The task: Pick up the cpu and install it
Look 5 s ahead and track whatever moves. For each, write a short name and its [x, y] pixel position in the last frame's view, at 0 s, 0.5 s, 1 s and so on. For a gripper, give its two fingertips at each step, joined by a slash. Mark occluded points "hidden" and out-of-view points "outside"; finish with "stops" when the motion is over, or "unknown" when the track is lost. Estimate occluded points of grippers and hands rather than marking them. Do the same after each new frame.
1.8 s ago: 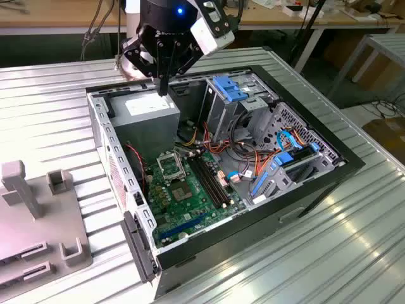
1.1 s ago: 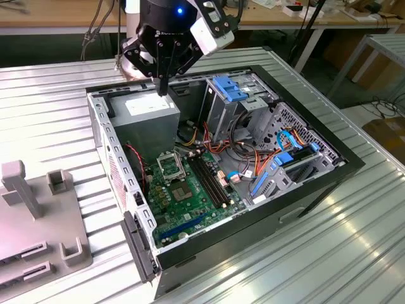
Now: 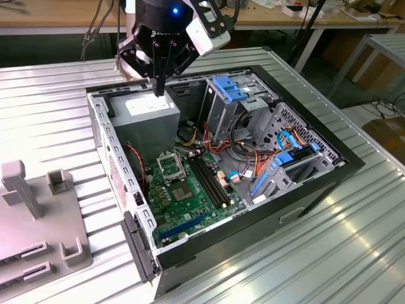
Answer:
gripper: [158, 93]/[158, 93] [157, 93]/[157, 93] [156, 93]/[156, 93] [155, 93]/[155, 93] [154, 93]/[154, 93] [153, 94]/[152, 94] [151, 94]/[151, 94] [150, 94]/[150, 94] [148, 94]/[148, 94] [146, 95]/[146, 95] [144, 95]/[144, 95]

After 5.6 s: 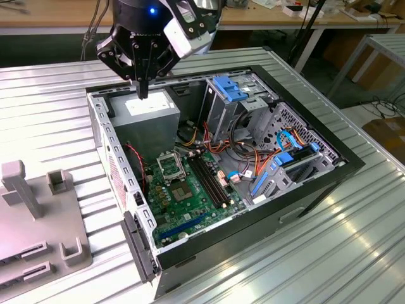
gripper: [142, 95]/[142, 95] [141, 95]/[140, 95] [139, 96]/[139, 96] [138, 96]/[137, 96] [137, 96]/[136, 96] [135, 96]/[135, 96] [135, 96]/[134, 96] [134, 96]/[133, 96] stops

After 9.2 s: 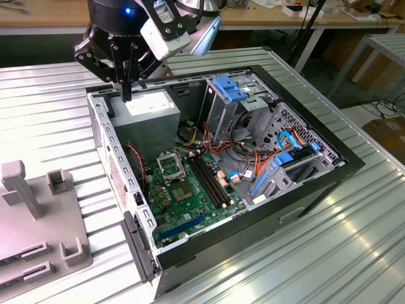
gripper: [126, 98]/[126, 98] [125, 98]/[125, 98] [124, 98]/[124, 98] [124, 98]/[123, 98] [123, 98]/[123, 98] [121, 98]/[120, 98] [115, 99]/[114, 99] [106, 101]/[105, 101] [101, 101]/[100, 101] stops

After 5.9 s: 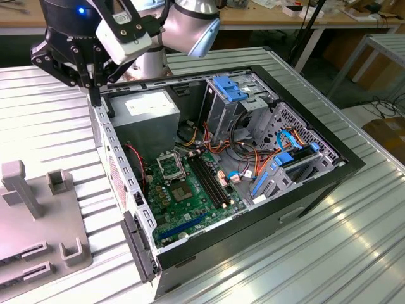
gripper: [96, 102]/[95, 102] [92, 103]/[92, 103] [90, 103]/[89, 103] [89, 103]/[88, 103] [89, 103]/[88, 103] [88, 103]/[87, 103] [85, 104]/[84, 104] [82, 104]/[82, 104] [81, 104]/[80, 105] stops

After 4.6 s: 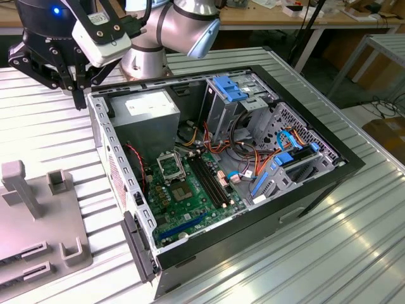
gripper: [81, 104]/[80, 105] [76, 105]/[76, 105] [65, 107]/[64, 107] [47, 110]/[46, 110] [33, 112]/[32, 112] [18, 114]/[18, 114] [12, 115]/[12, 115] [9, 116]/[8, 116] outside outside outside

